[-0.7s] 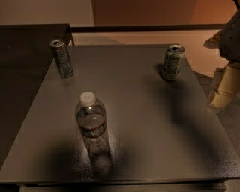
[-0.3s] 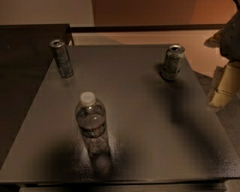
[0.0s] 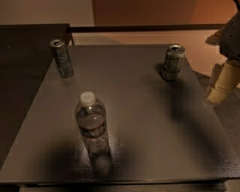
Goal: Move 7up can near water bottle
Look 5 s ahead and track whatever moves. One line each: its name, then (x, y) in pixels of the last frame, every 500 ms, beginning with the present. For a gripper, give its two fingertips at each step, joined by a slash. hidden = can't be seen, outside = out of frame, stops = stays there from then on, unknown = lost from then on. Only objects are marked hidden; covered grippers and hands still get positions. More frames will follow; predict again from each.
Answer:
green and silver 7up can: (173, 63) (173, 63) (173, 63) (173, 63) (173, 63) (173, 63) (174, 62) (176, 60) (178, 59) (172, 60) (160, 68)
robot gripper: (209, 104)/(207, 41) (196, 92)/(206, 39) (187, 83)/(203, 39) (179, 76)/(198, 41) (174, 71)/(190, 46) (169, 68)/(181, 47) (169, 63)/(177, 49) (171, 59)/(177, 50) (174, 57)/(180, 48) (169, 59)/(174, 50) (159, 67)/(164, 56)

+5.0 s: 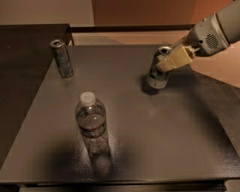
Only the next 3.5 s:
green and silver 7up can: (160, 68) (152, 79) (146, 89) (140, 96) (132, 102) (128, 109) (124, 117) (122, 121)
robot gripper: (159, 67)/(164, 56) (152, 81)/(155, 67) (146, 91)/(148, 74) (140, 99)/(142, 81) (134, 106)/(135, 86) (129, 113)/(130, 92) (124, 120)/(125, 99) (121, 125)/(123, 103)

